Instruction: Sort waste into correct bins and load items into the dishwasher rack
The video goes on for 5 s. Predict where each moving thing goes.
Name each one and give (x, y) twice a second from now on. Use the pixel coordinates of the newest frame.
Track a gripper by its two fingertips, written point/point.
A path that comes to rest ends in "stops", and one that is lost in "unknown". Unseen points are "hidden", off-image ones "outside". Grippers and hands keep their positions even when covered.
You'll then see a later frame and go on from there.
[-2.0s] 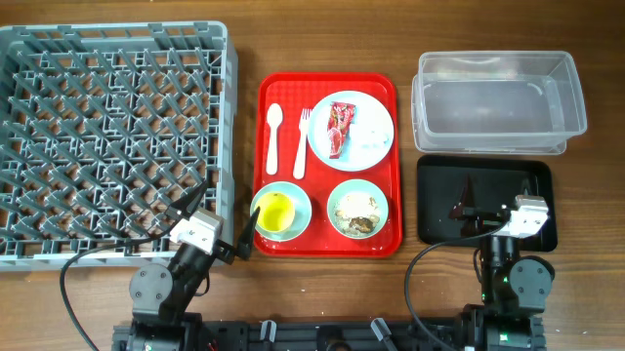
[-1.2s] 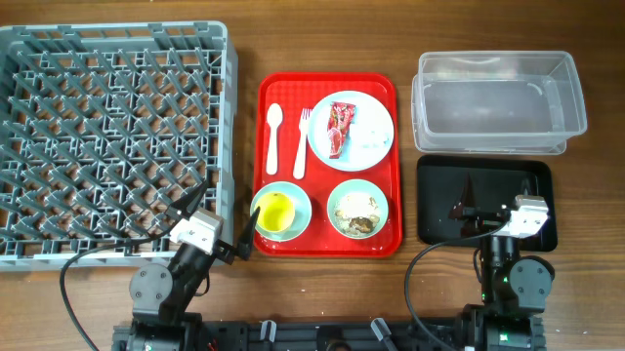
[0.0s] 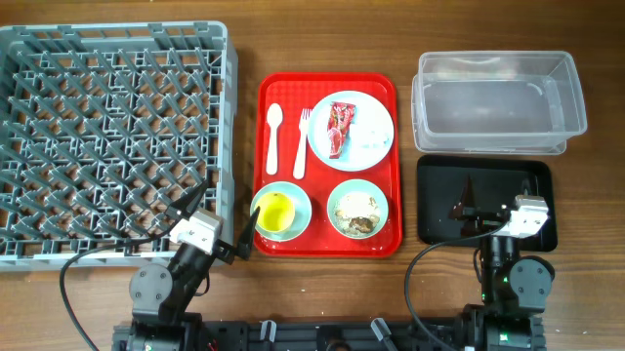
red wrapper: (340, 128) (340, 128) (340, 128) (340, 128) (340, 128) (340, 128) (340, 128) (363, 82) (422, 101) (432, 108) (432, 107)
robot's left gripper: (208, 183)/(256, 207) (234, 192)/(274, 225) (205, 167)/(252, 185) (209, 160)/(256, 153) (205, 177)/(253, 170) (205, 183)/(253, 176) stops
robot's right gripper: (469, 175)/(523, 181) (445, 179)/(484, 178) (432, 182)/(461, 169) (396, 131)/(430, 134) (323, 129)/(362, 130) (329, 142)/(352, 146) (336, 140)/(353, 145) (346, 135)/(347, 135) (453, 100)/(466, 102) (337, 123)/(376, 118) (365, 134)/(366, 134)

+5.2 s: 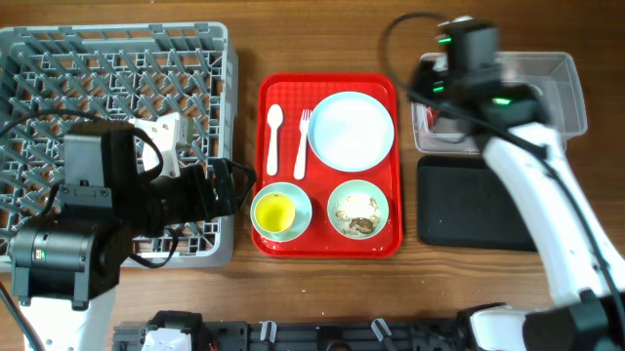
green bowl: (357, 209) (357, 209) (357, 209) (366, 206) (409, 195) (431, 185) (440, 177) (448, 169) (441, 178) (404, 192) hidden
rice and food scraps: (357, 214) (357, 214) (357, 214) (366, 211) (409, 200) (433, 199) (445, 204) (457, 210) (459, 209) (461, 198) (461, 198)
robot's right gripper: (424, 79)/(425, 79) (429, 82)/(463, 93) (347, 209)/(368, 207) (328, 219)/(337, 218) (351, 193)/(352, 193) (432, 182)/(432, 183) (445, 175)/(445, 175) (455, 169)/(455, 169) (457, 170)/(457, 170) (381, 211)/(381, 211) (332, 213)/(353, 208)

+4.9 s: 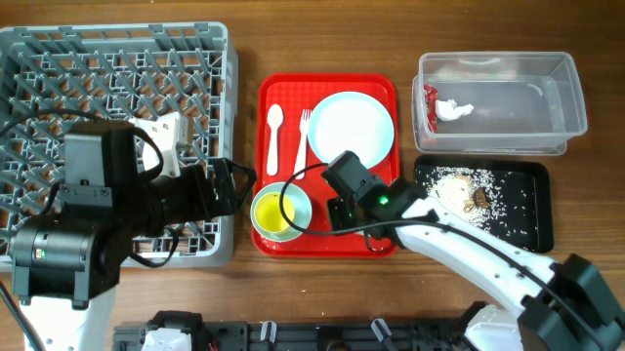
yellow cup: (274, 213) (285, 200) (295, 187) (305, 175) (316, 165) (303, 164) (257, 164) (202, 208) (190, 229) stops
robot's left gripper: (205, 183)/(253, 175) (205, 183)/(253, 175) (206, 188)/(253, 178) (203, 185)/(249, 167) (291, 159)/(289, 157) (297, 164)/(294, 164) (242, 171)/(254, 166) (144, 225)/(169, 205) (162, 236)/(202, 207) (158, 203)/(204, 181) (188, 172)/(244, 170)
robot's right gripper: (338, 214)/(348, 211) (299, 203)/(322, 198) (295, 213)/(295, 213) (352, 142)/(352, 141) (333, 154)/(333, 154) (315, 156)/(314, 150) (341, 146)/(359, 147) (350, 182)/(387, 174) (351, 183)/(389, 176) (371, 185)/(419, 177) (390, 148)/(449, 148)

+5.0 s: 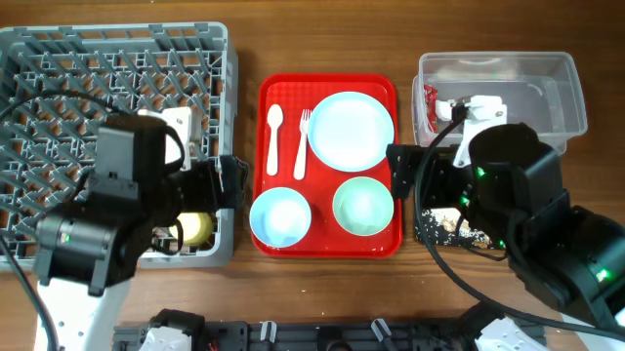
light blue bowl: (280, 217) (280, 217) (280, 217) (280, 217) (280, 217) (280, 217) (280, 217) (280, 217) (280, 213) (284, 210) (293, 221)
robot's left gripper: (188, 172)/(244, 170) (192, 170)/(247, 167) (192, 170)/(247, 168) (192, 170)/(247, 168) (193, 171)/(248, 168) (278, 203)/(331, 201) (282, 216)/(325, 208) (265, 215)/(291, 210) (249, 224)/(252, 223) (265, 211)/(265, 211) (252, 218)/(285, 209)
robot's right gripper: (390, 148)/(449, 148) (390, 162)/(450, 126) (435, 192)/(493, 171) (418, 191)/(469, 173) stops

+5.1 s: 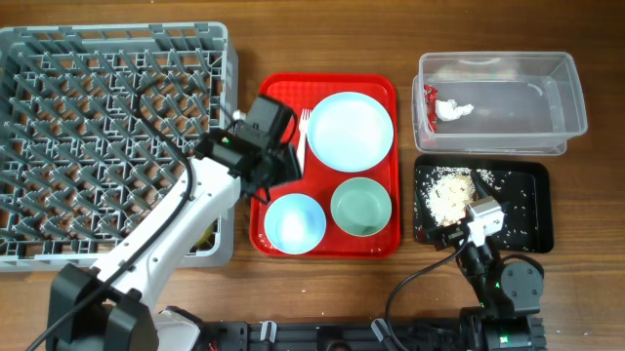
white plastic spoon: hidden (273, 137) (272, 138) (272, 141) (245, 143) (211, 155) (217, 171) hidden hidden (217, 171) (217, 171)
white plastic fork: (302, 143) (303, 143) (304, 143) (305, 142) (305, 142) (305, 142) (305, 142) (302, 143) (276, 142) (246, 139) (246, 139)
robot's left gripper: (263, 178)/(294, 170) (254, 150)/(287, 146) (251, 148)/(277, 146) (269, 140)/(288, 141) (260, 126)/(262, 126) (196, 136)/(224, 135) (295, 155)/(318, 159) (297, 144)/(307, 146) (251, 134)/(257, 134) (218, 130)/(236, 129) (243, 127)/(257, 127)

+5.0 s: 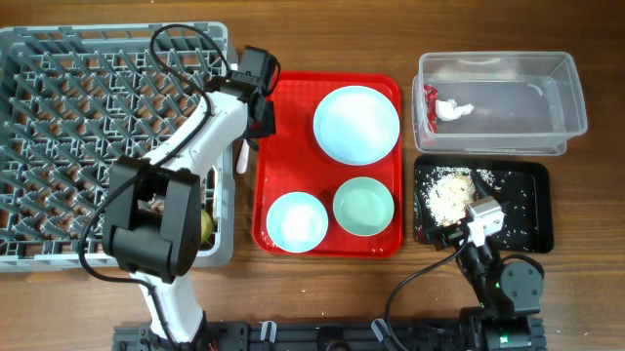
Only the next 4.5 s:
yellow cup: (190, 226) (186, 223) (178, 216) (178, 216) (178, 216) hidden (178, 216) (178, 216) (202, 207) (218, 200)
white plastic spoon: (217, 171) (209, 172) (197, 174) (197, 174) (197, 174) hidden (197, 174) (197, 174) (218, 170) (231, 168)
white plastic fork: (246, 139) (244, 139) (240, 138) (241, 123) (245, 129) (244, 129) hidden (196, 170) (214, 168) (227, 168)
grey dishwasher rack: (112, 145) (104, 146) (90, 148) (90, 148) (90, 148) (90, 148) (90, 148) (90, 148) (102, 149) (110, 150)
robot's left gripper: (243, 127)/(257, 127) (234, 131)/(255, 131) (229, 128)/(251, 125) (240, 127)/(246, 127) (233, 119)/(251, 116) (241, 140)/(251, 138) (237, 134)/(240, 133) (161, 132)/(191, 128) (204, 130)/(204, 130) (209, 117)/(228, 110)

